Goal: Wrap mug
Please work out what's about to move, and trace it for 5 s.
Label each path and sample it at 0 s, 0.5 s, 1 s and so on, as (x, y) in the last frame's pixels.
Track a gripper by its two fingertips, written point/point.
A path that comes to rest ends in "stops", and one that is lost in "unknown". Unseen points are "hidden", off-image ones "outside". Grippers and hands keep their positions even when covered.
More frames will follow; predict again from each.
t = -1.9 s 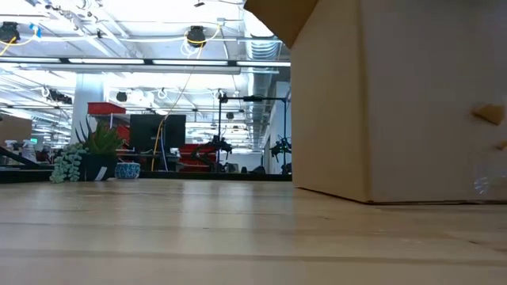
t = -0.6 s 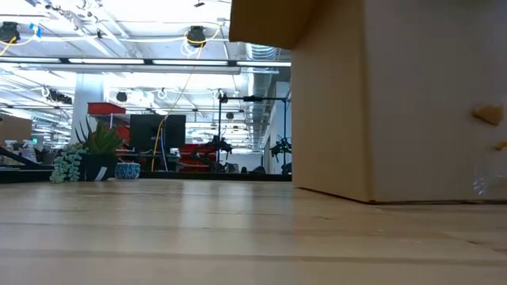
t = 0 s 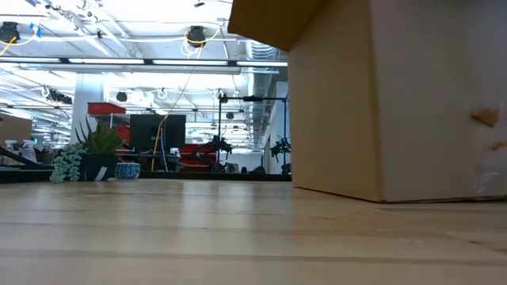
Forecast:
brown cardboard box: (402, 95) (402, 95) (404, 95) (407, 95) (410, 95) (402, 95) (368, 92) (345, 91) stops

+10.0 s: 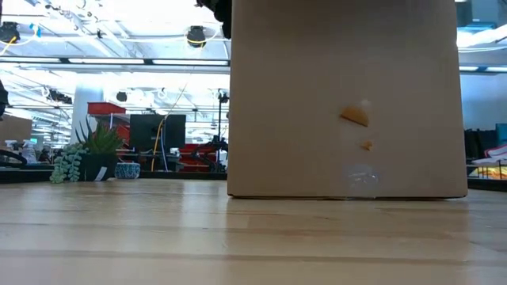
brown cardboard box: (346, 91) (345, 91) (345, 92) (345, 92) (345, 92) (348, 92) (355, 94) (360, 95) (362, 95) (363, 95) (354, 95)
left gripper: (265, 36)/(265, 36) (261, 46)/(261, 46) outside outside outside outside outside outside outside (300, 45)/(300, 45) (292, 51)/(292, 51)

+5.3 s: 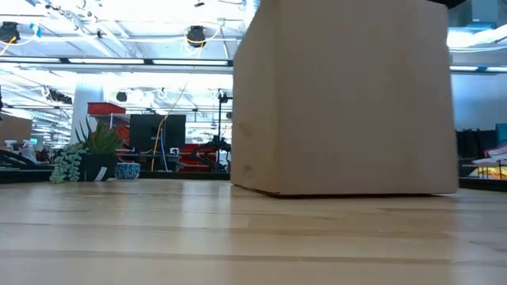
brown cardboard box: (343, 95) (331, 95) (319, 95) (307, 95) (307, 95) (311, 94) (313, 93) (314, 93) (314, 93) (307, 93) (292, 93)

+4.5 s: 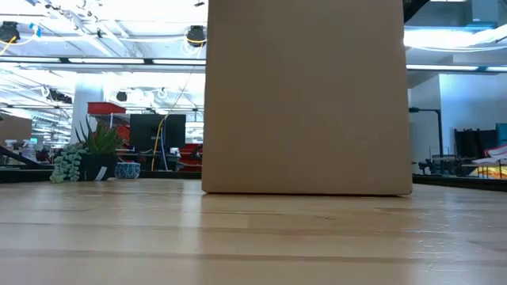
brown cardboard box: (307, 93) (292, 93) (286, 93) stops
left gripper: outside outside outside outside outside outside (141, 40)/(141, 37) (139, 68)/(139, 65) (139, 76)/(139, 73) stops
right gripper: outside outside outside outside outside outside (454, 26)/(455, 23) (433, 46)/(434, 43) (428, 56)/(429, 53) (423, 51)/(424, 47) (418, 42)/(418, 38)

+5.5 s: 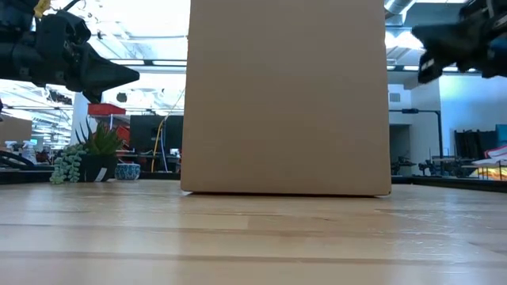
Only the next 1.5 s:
right gripper: (412, 32)/(413, 29) (401, 60)/(402, 57) (394, 76)/(395, 73) (394, 76)/(395, 73)

